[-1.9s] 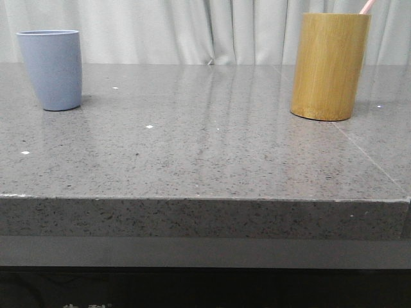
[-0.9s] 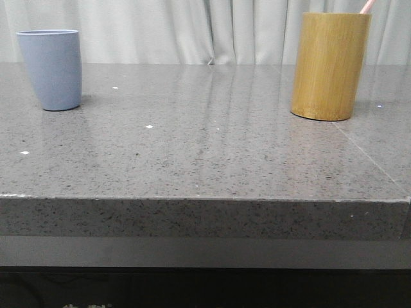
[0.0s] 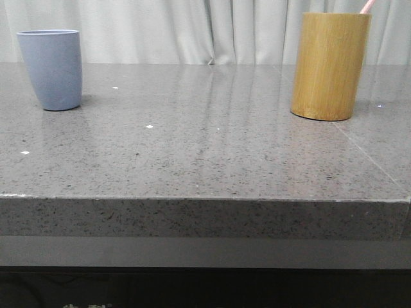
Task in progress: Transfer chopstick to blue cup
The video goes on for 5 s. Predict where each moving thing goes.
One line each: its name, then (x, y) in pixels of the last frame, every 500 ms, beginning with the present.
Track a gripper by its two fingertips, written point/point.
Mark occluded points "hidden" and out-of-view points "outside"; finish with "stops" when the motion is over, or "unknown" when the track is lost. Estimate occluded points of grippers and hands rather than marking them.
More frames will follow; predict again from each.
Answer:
blue cup: (54, 69) (54, 69) (54, 69) (54, 69) (54, 69) (55, 68) (101, 41) (204, 42) (216, 63) (218, 73) (218, 73)
black gripper: outside outside outside (13, 0)/(33, 12) (17, 21)/(34, 26) (22, 48)/(34, 46) (70, 18)/(82, 16) (175, 19)/(188, 16) (188, 38)/(206, 36) (192, 44)/(216, 42) outside

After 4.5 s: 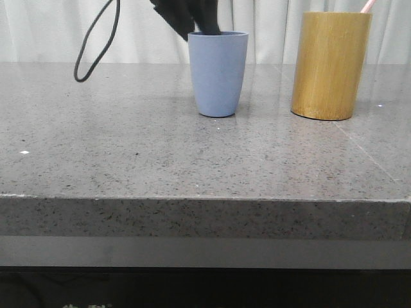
pink chopstick: (351, 32) (351, 32) (351, 32) (351, 32) (351, 32) (344, 18) hidden hidden (229, 20) (243, 29) (241, 31)

